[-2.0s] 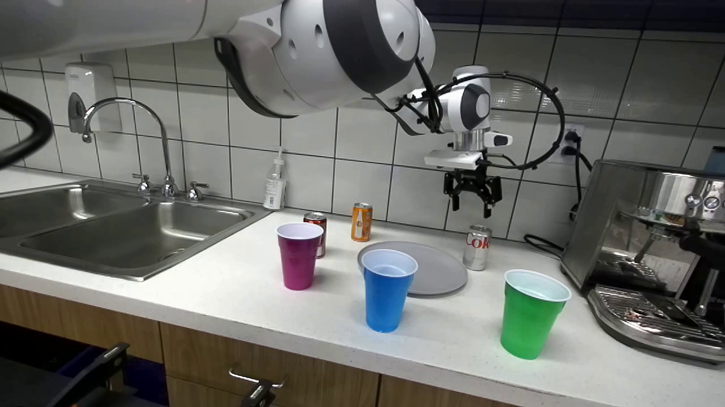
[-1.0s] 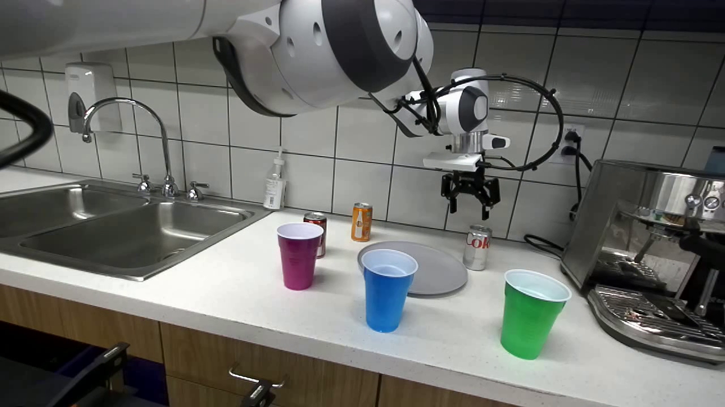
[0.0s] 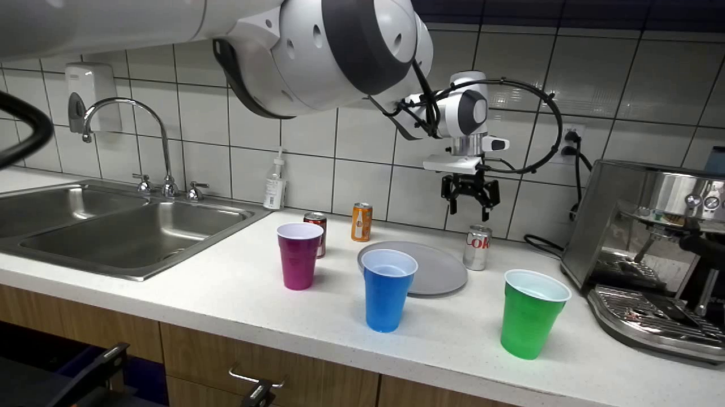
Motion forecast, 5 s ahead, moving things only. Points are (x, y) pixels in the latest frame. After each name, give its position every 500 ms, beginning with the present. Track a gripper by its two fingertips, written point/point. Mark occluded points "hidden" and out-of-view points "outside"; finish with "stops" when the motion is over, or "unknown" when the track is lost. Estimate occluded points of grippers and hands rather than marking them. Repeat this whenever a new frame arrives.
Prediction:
gripper: (485, 222)/(455, 216) (480, 223)/(450, 217) (476, 221)/(446, 215) (472, 221)/(441, 216) (466, 224)/(434, 219) (460, 225)/(426, 218) (452, 228)/(416, 220) (451, 229)/(413, 221) (437, 233)/(401, 223) (418, 233)/(386, 222) (411, 233)/(382, 222)

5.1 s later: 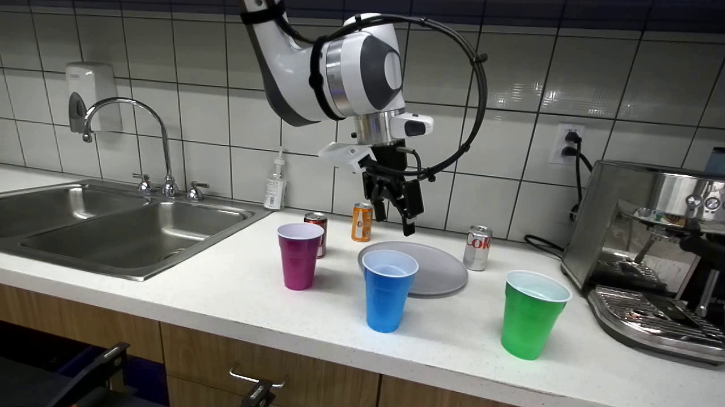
blue plastic cup: (389, 289) (389, 289) (389, 289) (389, 289) (389, 289) (389, 289) (389, 289) (390, 287) (392, 272) (396, 250) (401, 242)
gripper: (410, 234)/(381, 222) (402, 237)/(375, 225) (394, 250)/(368, 236) (389, 261)/(365, 244) (385, 263)/(364, 245) (387, 265)/(367, 246) (388, 268)/(376, 256) (384, 262)/(383, 261) (387, 248)/(386, 247) (390, 225)/(389, 224) (395, 212)/(394, 212)

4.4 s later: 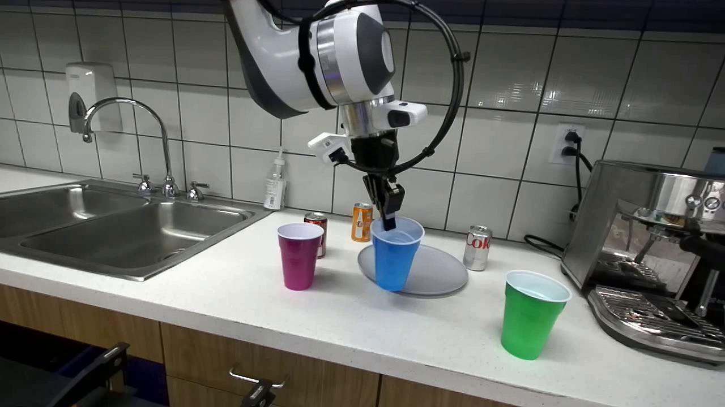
blue plastic cup: (395, 252) (400, 244) (405, 236) (409, 230) (410, 233) stops
gripper: (390, 229)/(388, 229) (394, 213)/(393, 212) (398, 211)/(396, 211) (401, 213)/(400, 213) (402, 218)/(400, 218) (407, 218)/(394, 214) (413, 212)/(389, 204) (413, 203)/(387, 194) (404, 202)/(379, 193) (394, 207)/(368, 196) (389, 210)/(359, 201)

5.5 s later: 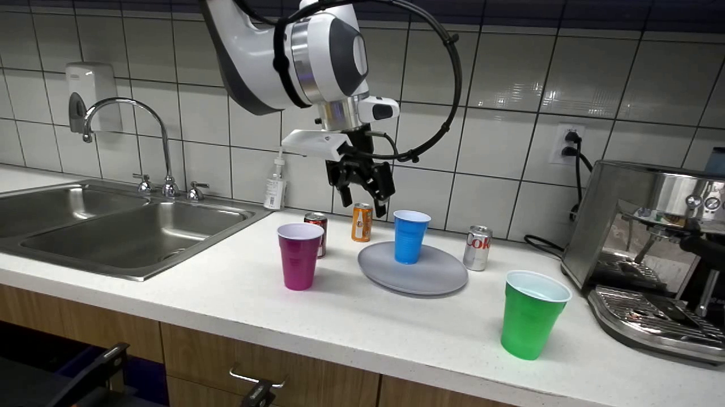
magenta plastic cup: (299, 256) (299, 256) (299, 256) (299, 256) (299, 256) (299, 256) (301, 255) (305, 254) (310, 251) (315, 248) (324, 241)
gripper: (381, 215)/(348, 206) (365, 218)/(331, 209) (349, 223)/(315, 215) (345, 233)/(310, 224) (342, 238)/(306, 230) (337, 241)/(302, 233) (341, 245)/(306, 237) (336, 249)/(318, 244) (332, 242)/(329, 241) (334, 235)/(332, 234) (339, 225)/(337, 224)

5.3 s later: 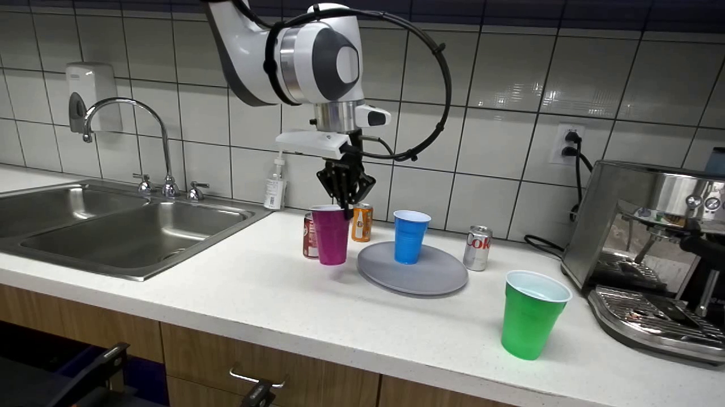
magenta plastic cup: (332, 234) (353, 222) (365, 227) (372, 234) (378, 239) (383, 244) stops
gripper: (349, 218)/(347, 218) (370, 208)/(368, 207) (383, 213)/(381, 213) (389, 220)/(387, 220) (393, 227)/(391, 226) (399, 229)/(389, 226) (409, 226)/(382, 216) (417, 216)/(388, 205) (436, 210)/(406, 198) (460, 214)/(427, 201) (487, 225)/(452, 209)

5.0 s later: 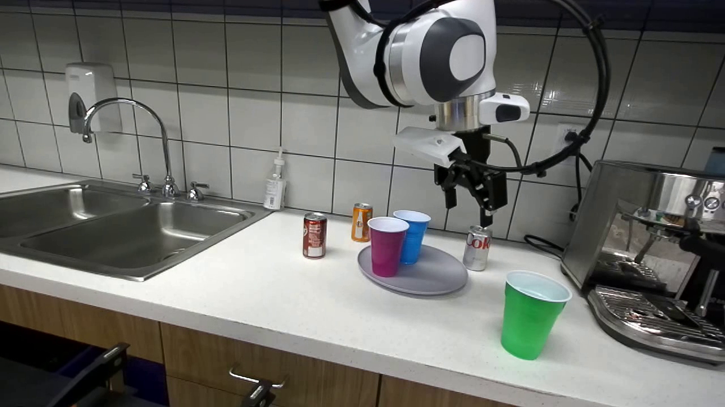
green plastic cup: (532, 313) (532, 313) (532, 313) (532, 313) (532, 313) (532, 313) (532, 313) (530, 310) (526, 298) (515, 279) (491, 258)
gripper: (487, 225)/(452, 209) (510, 238)/(473, 220) (523, 249)/(485, 229) (533, 255)/(495, 235) (535, 268)/(497, 248) (535, 276)/(497, 256) (534, 286)/(497, 267) (524, 285)/(509, 276) (520, 273)/(518, 272) (509, 255)/(507, 254) (483, 234)/(481, 233)

